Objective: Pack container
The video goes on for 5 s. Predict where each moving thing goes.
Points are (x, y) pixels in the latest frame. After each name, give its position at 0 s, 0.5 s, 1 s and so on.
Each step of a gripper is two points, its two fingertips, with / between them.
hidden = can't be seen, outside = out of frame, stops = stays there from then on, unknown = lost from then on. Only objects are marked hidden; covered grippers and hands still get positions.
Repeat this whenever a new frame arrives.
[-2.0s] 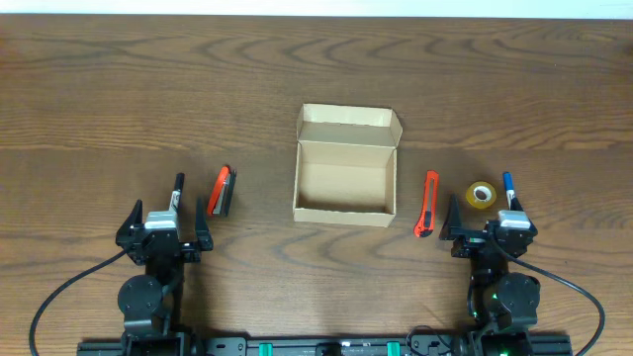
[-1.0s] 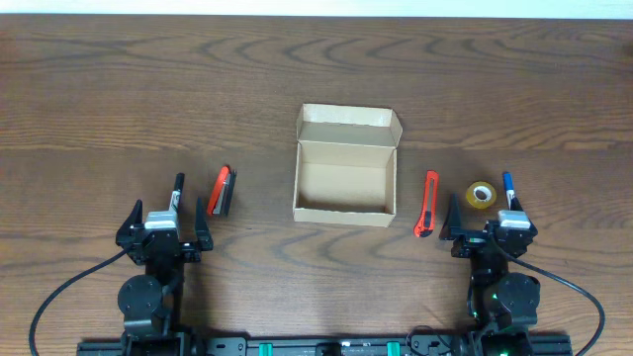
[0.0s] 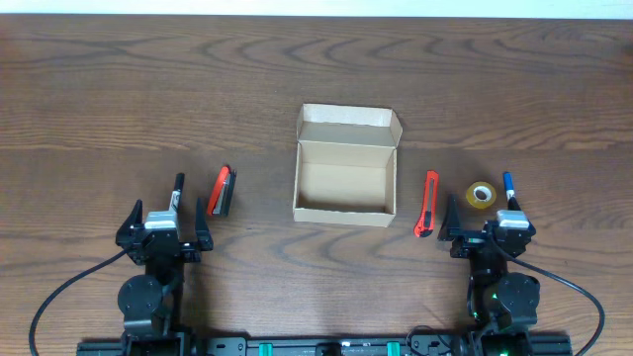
robot's right gripper: (453, 196)/(507, 200) (448, 185)/(500, 186) (435, 136)/(486, 136) (431, 183)/(477, 198) (415, 199)/(461, 212) (410, 202)/(455, 213) (408, 206)/(452, 218) (407, 206)/(451, 219) (411, 210)/(453, 223) (432, 215)/(433, 215) (432, 214)/(433, 214)

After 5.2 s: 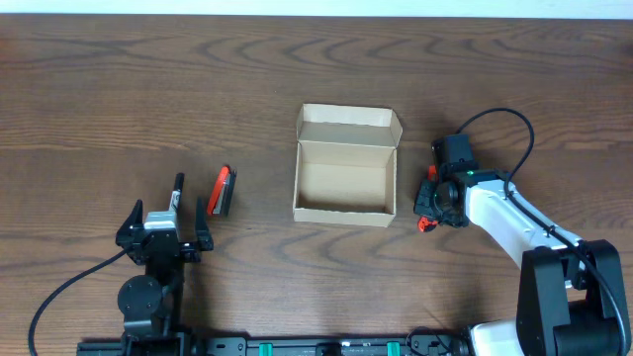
red utility knife: (430, 199) (425, 185) (425, 151) (391, 155) (358, 170) (341, 191) (344, 196) (341, 201) (341, 203) (344, 201) (347, 197)
robot's left gripper: (143, 202)/(197, 201) (143, 202)/(197, 201) (143, 202)/(197, 201) (143, 202)/(197, 201) (143, 202)/(197, 201) (143, 202)/(197, 201) (143, 202)/(197, 201) (143, 202)/(197, 201) (143, 202)/(197, 201) (141, 204)/(195, 202) (130, 237)/(182, 228)
robot's right gripper: (431, 209)/(432, 209) (427, 196)/(428, 196) (428, 161)/(428, 161) (420, 149)/(421, 149) (356, 181)/(356, 180) (357, 194)/(357, 193) (357, 200)/(357, 199) (352, 212)/(358, 188) (356, 213)/(364, 183) (391, 139)/(425, 115) (475, 146)/(522, 155)

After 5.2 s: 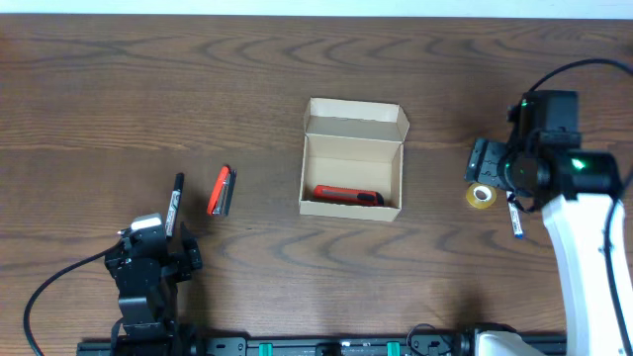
yellow tape roll: (481, 195) (481, 195) (481, 195) (481, 195) (481, 195) (474, 201) (462, 190) (396, 137) (360, 161) (356, 172) hidden
robot's left gripper: (128, 236)/(181, 226) (128, 236)/(181, 226) (132, 238)/(185, 229) (132, 238)/(185, 229) (133, 238)/(185, 229) (133, 238)/(185, 229) (133, 238)/(185, 229) (136, 237)/(188, 229) (139, 236)/(191, 229) stops
robot's right gripper: (473, 162)/(518, 174) (466, 188)/(499, 202) (452, 183)/(487, 193) (450, 179)/(485, 189) (447, 186)/(482, 195) (460, 202)/(463, 203) (454, 187)/(454, 187) (386, 148)/(386, 148) (360, 170)/(360, 170) (356, 189)/(356, 189) (352, 187)/(351, 178)

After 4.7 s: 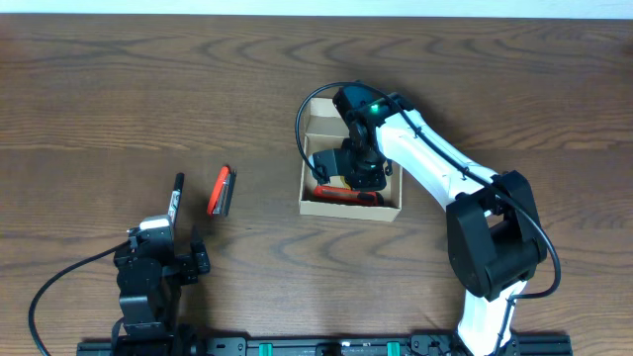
robot's right gripper: (353, 184)/(353, 184) (351, 188)/(350, 178) (370, 137)/(394, 110) (505, 137)/(556, 142) (526, 158)/(574, 172) (499, 179)/(535, 186) (492, 168)/(513, 166) (500, 177)/(532, 170) (508, 202)/(542, 194) (500, 204)/(532, 196) (488, 210)/(516, 204)

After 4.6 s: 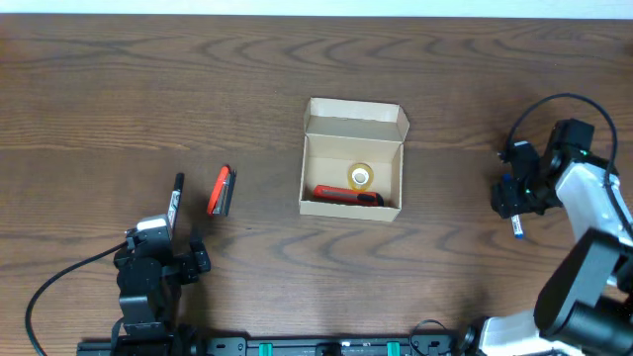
blue-capped marker: (512, 205) (506, 206) (500, 203) (469, 151) (429, 135) (393, 162) (357, 189) hidden hidden hidden hidden
robot's left gripper: (142, 236)/(193, 228) (142, 236)/(193, 228) (142, 236)/(193, 228) (142, 236)/(193, 228) (142, 236)/(193, 228) (142, 236)/(193, 228) (142, 236)/(193, 228) (142, 236)/(193, 228) (139, 218)/(191, 207) (142, 163)/(194, 157) (194, 166)/(239, 177)
robot's right gripper: (496, 206)/(527, 199) (489, 207)/(513, 202) (500, 199)/(500, 199) (473, 156)/(473, 156) (363, 132)/(363, 132) (352, 178)/(352, 178) (351, 192)/(352, 185) (349, 194)/(351, 173) (375, 121)/(407, 87) (484, 98)/(532, 95) (492, 120)/(537, 124)

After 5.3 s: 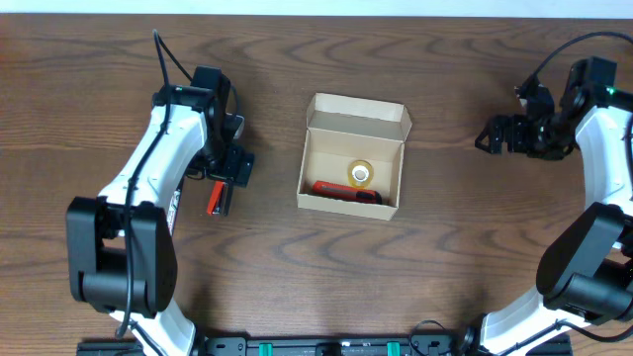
red and black stapler: (222, 191) (222, 191) (222, 191) (222, 191) (222, 191) (222, 191) (224, 191) (224, 196) (229, 155) (304, 153) hidden
robot's left gripper: (200, 171)/(242, 183) (197, 197)/(241, 201) (177, 191)/(224, 190) (190, 194)/(234, 193) (194, 202)/(236, 202) (196, 197)/(236, 198) (218, 195)/(227, 196) (219, 201)/(225, 202) (229, 157)/(235, 158) (308, 145)/(310, 152) (339, 134)/(339, 141)

